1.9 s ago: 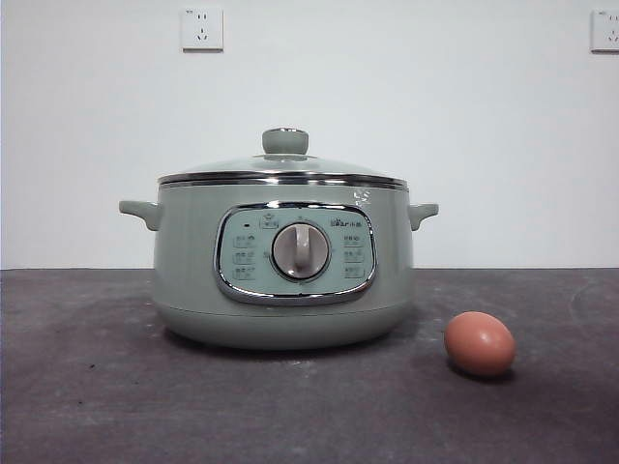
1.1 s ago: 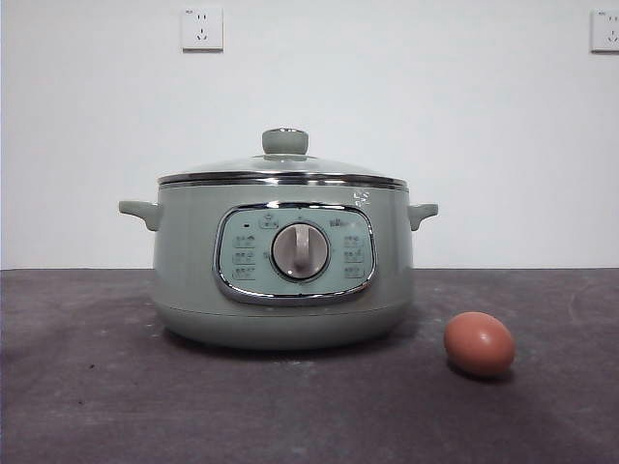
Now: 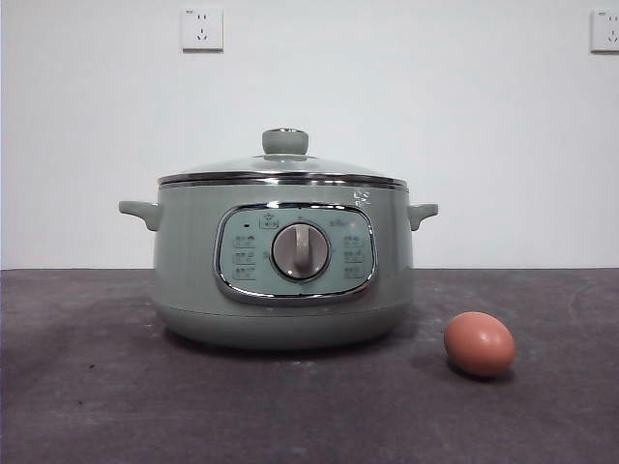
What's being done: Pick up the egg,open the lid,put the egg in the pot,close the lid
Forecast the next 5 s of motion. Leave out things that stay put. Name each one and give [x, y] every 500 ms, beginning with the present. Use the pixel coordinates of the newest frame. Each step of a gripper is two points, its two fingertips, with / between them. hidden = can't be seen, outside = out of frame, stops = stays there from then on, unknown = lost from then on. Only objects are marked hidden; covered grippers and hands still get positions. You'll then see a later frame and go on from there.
brown egg: [480, 344] [480, 344] [480, 344] [480, 344] [480, 344] [481, 344] [480, 334] [535, 88] [567, 8] [559, 4] [553, 2]
left gripper: outside outside outside outside outside outside outside outside [183, 89]/[246, 47] [233, 130]/[286, 108] [262, 152]/[308, 142]
right gripper: outside outside outside [472, 180]/[565, 221] [447, 284]/[543, 307] [439, 340]/[516, 339] [450, 337]/[508, 328] [499, 85]/[567, 92] outside outside outside

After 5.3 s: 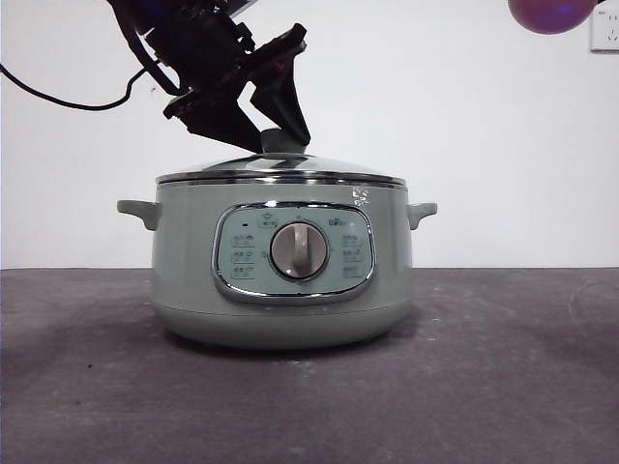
brown egg: [551, 1] [457, 34] hidden hidden hidden hidden hidden hidden hidden hidden hidden
glass pot lid with green knob: [282, 164] [212, 29] hidden hidden hidden [208, 64] [272, 146] [285, 161] stops
left gripper: [262, 151]/[308, 142] outside outside outside outside outside [255, 122]/[300, 114] [268, 144]/[312, 138] [266, 151]/[311, 144] [257, 153]/[308, 143] [220, 114]/[292, 91]
right gripper: outside [430, 20]/[482, 43] [326, 145]/[367, 158] [289, 220]/[333, 223] [283, 196]/[338, 200] outside outside outside outside outside outside

